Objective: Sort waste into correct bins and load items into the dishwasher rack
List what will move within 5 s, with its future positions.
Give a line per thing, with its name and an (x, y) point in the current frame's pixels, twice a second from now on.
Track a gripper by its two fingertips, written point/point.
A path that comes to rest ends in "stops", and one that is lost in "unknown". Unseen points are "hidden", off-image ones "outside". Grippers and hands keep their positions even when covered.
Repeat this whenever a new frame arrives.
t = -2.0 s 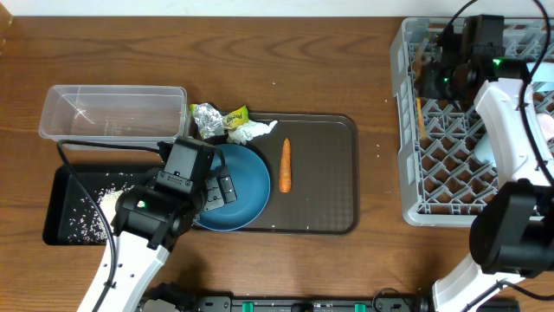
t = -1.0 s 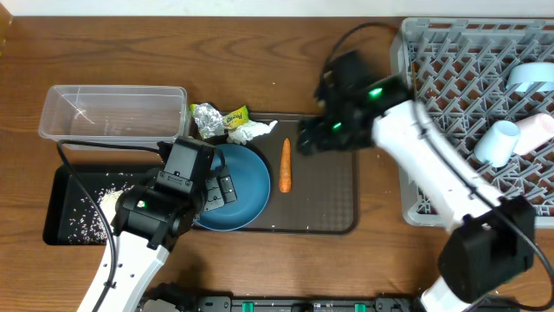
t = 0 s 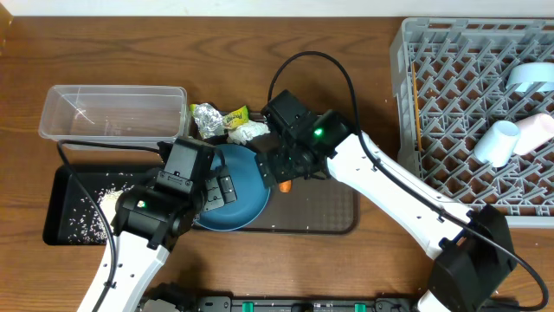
blue bowl: (225, 187) (225, 187) (225, 187) (225, 187) (225, 187) (225, 187) (225, 187) (225, 187) (225, 187) (230, 186) (237, 185)
robot's left gripper: (179, 195)/(223, 182) (179, 195)/(223, 182) (188, 196)/(231, 181) (151, 221)/(194, 198) (109, 252)/(141, 212) (106, 256)/(136, 214) stops
robot's right gripper: (266, 174)/(306, 161) (270, 170)/(311, 157) (270, 170)/(311, 156) (270, 170)/(311, 157) (256, 171)/(296, 157) (230, 193)/(267, 171) (229, 222)/(256, 190) (224, 222)/(250, 189) (215, 231)/(236, 200) (216, 239)/(228, 216) (223, 234)/(228, 224)

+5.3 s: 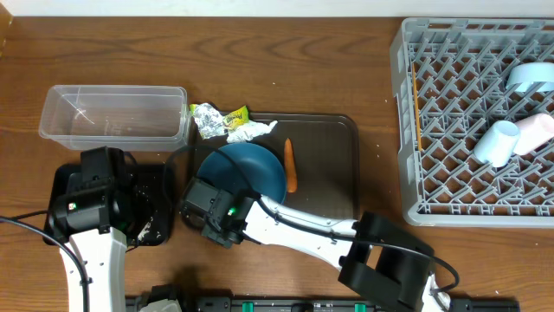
blue bowl: (241, 185) (276, 154) (311, 124) (379, 81) (437, 39) (427, 37) (441, 40) (457, 44) (472, 62) (478, 75) (474, 83)
robot's right gripper: (220, 221)/(220, 220) (218, 214)/(218, 214) (232, 165)/(232, 165) (353, 78)/(353, 78) (431, 30)/(431, 30) (421, 30)/(421, 30) (452, 31)/(452, 31) (458, 32)/(458, 32) (497, 36)/(497, 54) (538, 46)/(552, 81) (495, 58)/(523, 91)

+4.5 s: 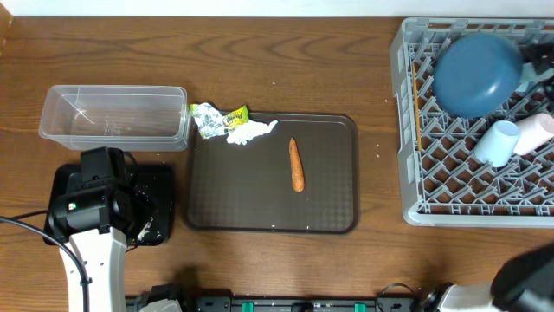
robot's left gripper: (106, 256)/(136, 214) (106, 256)/(136, 215) (106, 256)/(136, 214) (106, 256)/(136, 214) (106, 256)/(136, 214) (106, 256)/(136, 214) (102, 256)/(132, 215) (118, 225)/(144, 184) (189, 211)/(217, 179) (240, 184)/(275, 170) (259, 186)/(295, 178)
robot's right gripper: (538, 46)/(552, 81) (495, 58)/(523, 91) (395, 119)/(434, 137) (363, 152)/(402, 166) (361, 158)/(400, 172) stops

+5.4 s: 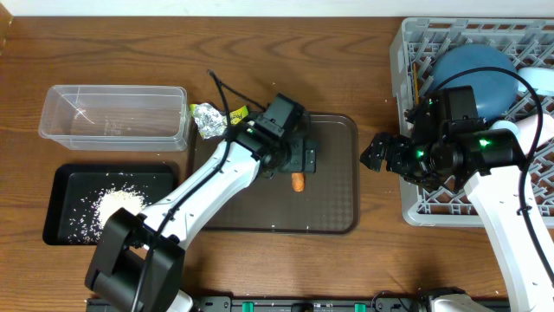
orange carrot: (296, 166) (296, 166) (296, 166) (287, 163) (276, 159) (252, 153) (133, 161) (111, 195) (113, 208) (121, 215) (121, 215)
robot's left gripper: (270, 158)/(310, 158) (270, 161)/(308, 163) (272, 168)/(309, 172) (283, 170)/(301, 172) (284, 168)/(295, 169) (248, 156)/(258, 155) (132, 168)/(141, 160) (114, 204)/(119, 194) (117, 219)/(121, 209) (116, 220)/(121, 205) (126, 218)/(131, 204)

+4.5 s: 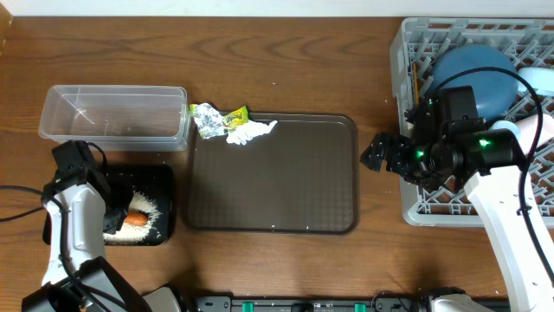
crumpled white napkin: (250, 132) (250, 132) (250, 132) (250, 132) (250, 132) (250, 132) (253, 131) (257, 130) (261, 129) hidden hidden
robot's left gripper: (116, 220)/(121, 205) (126, 218)/(131, 204) (152, 204)/(157, 189) (172, 178)/(185, 149) (221, 175)/(256, 165) (218, 123)/(261, 123) (221, 133)/(258, 137) (241, 137)/(270, 142) (248, 147)/(255, 148) (251, 127)/(252, 127) (228, 105)/(229, 105)

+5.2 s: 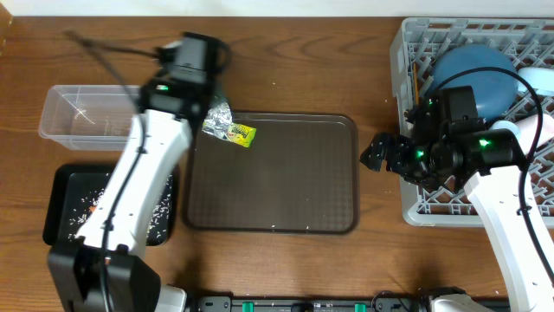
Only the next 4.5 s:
robot's left gripper: (185, 96)/(186, 96) (144, 108)/(145, 107) (133, 130)/(153, 100) (166, 112)/(198, 85) (224, 125)/(260, 109) (234, 138)/(264, 120) (223, 141)/(246, 119) (218, 140)/(239, 117) (224, 141)/(237, 127) (234, 143)/(235, 143)

